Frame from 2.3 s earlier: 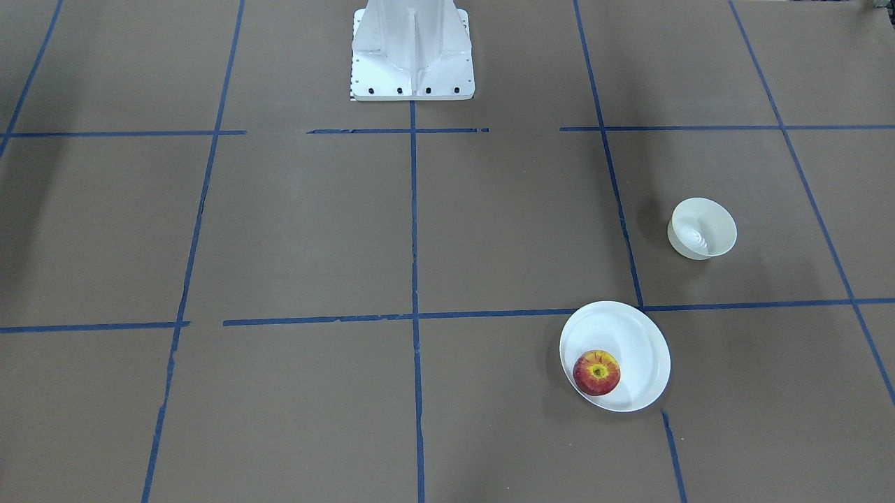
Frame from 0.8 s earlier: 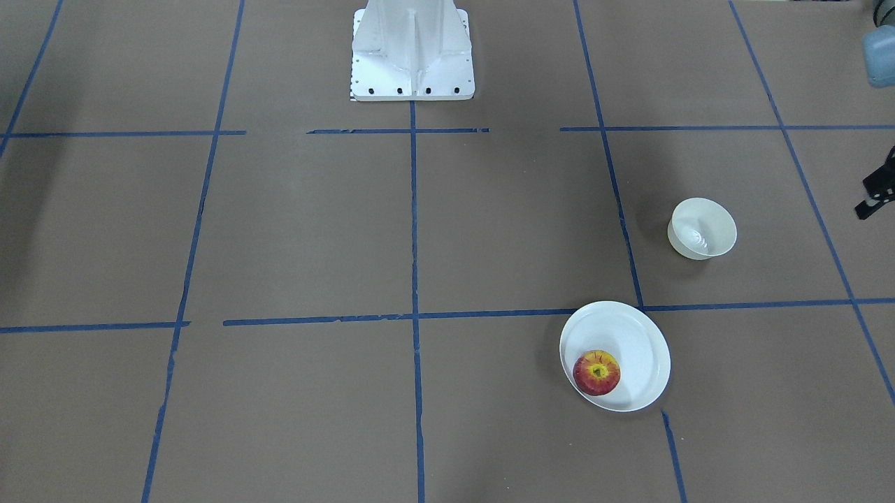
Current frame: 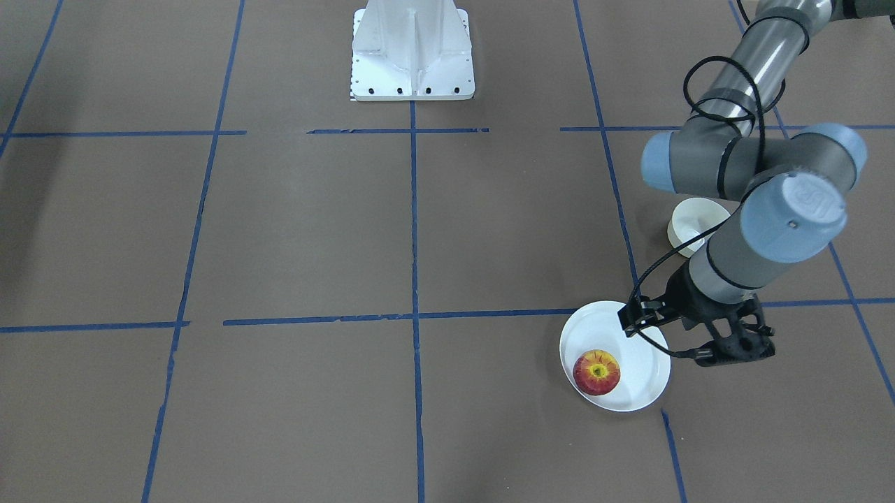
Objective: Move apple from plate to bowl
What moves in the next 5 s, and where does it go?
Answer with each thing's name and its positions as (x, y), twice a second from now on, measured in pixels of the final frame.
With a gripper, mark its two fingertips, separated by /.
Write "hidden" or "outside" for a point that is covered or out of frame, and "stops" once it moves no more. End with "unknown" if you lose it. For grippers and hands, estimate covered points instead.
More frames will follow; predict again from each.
red-yellow apple: (597, 372) (597, 372) (597, 372) (597, 372) (602, 368) (623, 351) (645, 334) (679, 295) (715, 249) (749, 207) (735, 213)
robot's left gripper: (682, 324)/(629, 330) (648, 354)/(596, 365) (628, 360)/(577, 370) (621, 365)/(572, 374) (617, 366)/(570, 374) (615, 372)/(576, 378) (646, 349)/(604, 354) (717, 252)/(674, 250) (761, 200)/(721, 196) (755, 211)/(719, 210) (726, 219)/(693, 219)

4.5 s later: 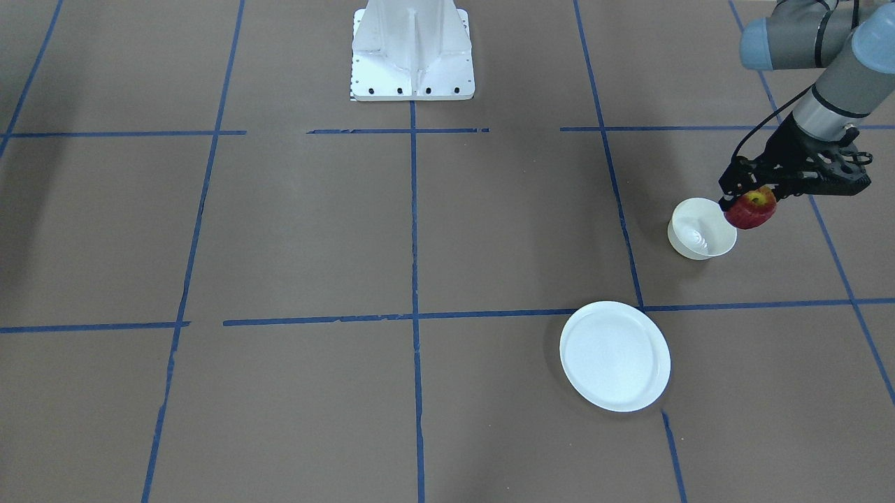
red-yellow apple: (750, 207) (736, 213) (723, 219) (712, 224) (710, 224) (707, 227) stops
robot's left gripper: (756, 210)/(720, 208) (728, 219)/(694, 219) (721, 221)/(687, 222) (718, 224)/(684, 224) (717, 225)/(684, 225) (718, 225)/(683, 225) (723, 220)/(681, 219) (792, 200)/(746, 197) outside/(883, 163) outside outside

